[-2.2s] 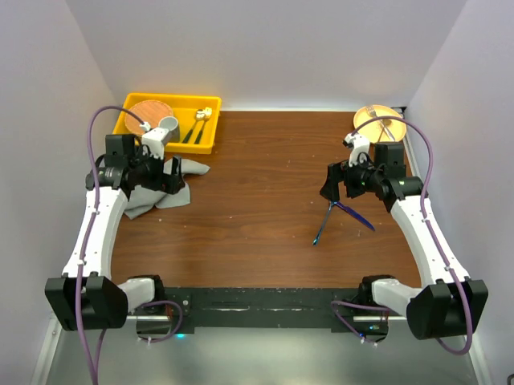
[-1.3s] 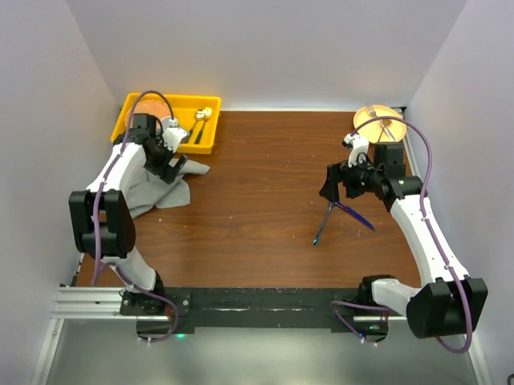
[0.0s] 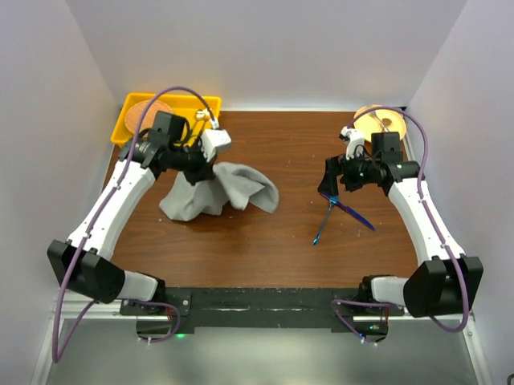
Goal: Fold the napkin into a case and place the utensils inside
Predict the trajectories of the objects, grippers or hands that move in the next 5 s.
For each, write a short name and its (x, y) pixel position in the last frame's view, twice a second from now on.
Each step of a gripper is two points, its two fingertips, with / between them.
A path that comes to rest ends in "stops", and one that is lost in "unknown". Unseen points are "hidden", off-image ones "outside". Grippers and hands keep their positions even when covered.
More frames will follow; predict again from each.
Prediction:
grey cloth napkin: (218, 191) (203, 207) (204, 206) (207, 206) (214, 206) (225, 207) (228, 207) (228, 206) (231, 189) (247, 159) (249, 191)
robot's left gripper: (214, 176)/(214, 176) (187, 192)/(187, 192) (177, 197)/(177, 197) (178, 200)/(178, 200) (176, 196)/(178, 197) (171, 203)/(179, 216) (173, 225)/(177, 241) (174, 225)/(174, 226) (163, 166)/(163, 166) (121, 121)/(121, 121) (97, 134)/(97, 134)
robot's right gripper: (319, 189)/(339, 181) (311, 198)/(329, 191) (272, 219)/(282, 209) (259, 231)/(259, 231) (276, 187)/(276, 187) (283, 197)/(283, 197) (286, 200)/(286, 200) (287, 200)/(287, 200) (300, 158)/(300, 158) (334, 113)/(334, 113) (343, 138)/(343, 138)

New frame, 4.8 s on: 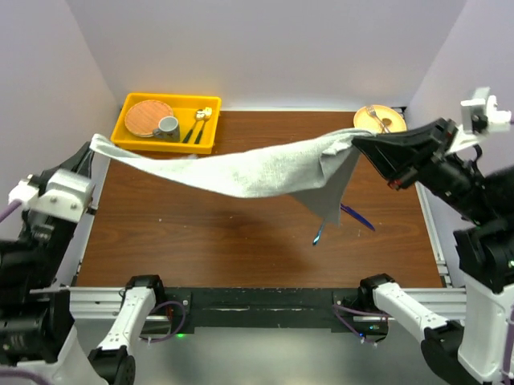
grey cloth napkin: (255, 172) (242, 211) (244, 233) (245, 237) (244, 234) (239, 221) stops
robot's left gripper: (92, 139)/(92, 139) (130, 123)/(130, 123) (143, 149)/(164, 158) (167, 212)/(179, 220) (171, 215)/(177, 218) (164, 195)/(172, 200) (165, 193)/(177, 204) (177, 193)/(182, 197) (170, 224)/(172, 226) (162, 160)/(181, 173) (165, 150)/(187, 156)
robot's right gripper: (354, 130)/(354, 130) (317, 134)/(318, 134) (300, 169)/(318, 168) (304, 205)/(312, 202) (295, 211)/(299, 209) (288, 194)/(294, 192) (289, 203)/(301, 196) (286, 203)/(295, 200) (291, 219)/(298, 215) (292, 164)/(305, 159) (305, 165)/(317, 163)

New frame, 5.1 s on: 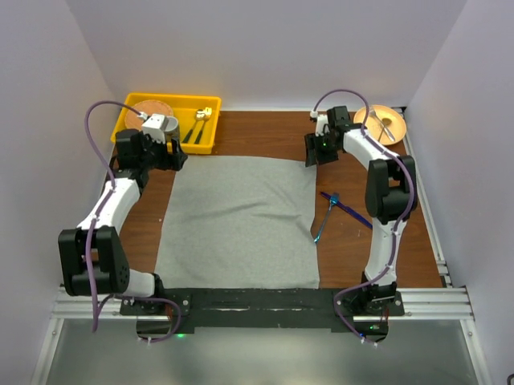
grey cloth napkin: (239, 223) (239, 223) (239, 223) (239, 223) (239, 223) (240, 223) (240, 224) (240, 225) (239, 217) (239, 212) (238, 217)
robot's left gripper: (166, 152)/(186, 156) (170, 164)/(182, 165) (173, 161)/(183, 161) (174, 156)/(184, 156) (177, 156)/(184, 156) (186, 157)/(186, 157) (181, 146)/(181, 146) (174, 194)/(174, 194) (176, 202)/(176, 202) (173, 182)/(173, 182) (165, 209)/(165, 209)
robot's right gripper: (307, 165)/(319, 163) (309, 166)/(319, 164) (308, 165)/(316, 164) (307, 165)/(315, 164) (307, 165)/(312, 164) (306, 165)/(307, 165) (307, 151)/(308, 151) (310, 197)/(311, 197) (300, 198)/(300, 198) (302, 172)/(302, 172) (307, 207)/(307, 207)

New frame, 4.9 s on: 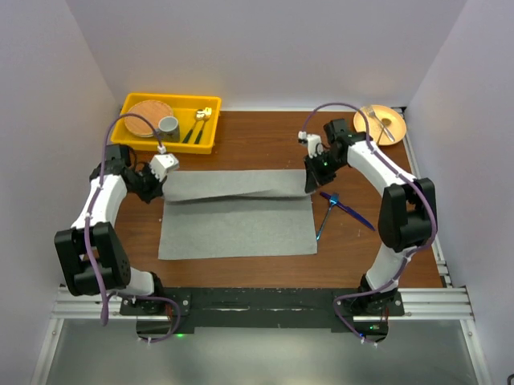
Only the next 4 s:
grey cloth napkin: (238, 214) (239, 219) (239, 220) (239, 221) stops
robot's left gripper: (162, 193)/(162, 193) (169, 228)/(169, 228) (164, 218)/(164, 218) (167, 243)/(167, 243) (165, 236)/(165, 236) (163, 245)/(163, 245) (164, 250)/(164, 250) (161, 245)/(161, 245) (162, 249)/(162, 249)
robot's right gripper: (306, 191)/(307, 191) (303, 221)/(303, 221) (307, 215)/(307, 215) (310, 233)/(310, 233) (310, 232)/(310, 232) (309, 233)/(309, 233) (306, 239)/(306, 239) (308, 234)/(308, 234) (304, 241)/(305, 241)

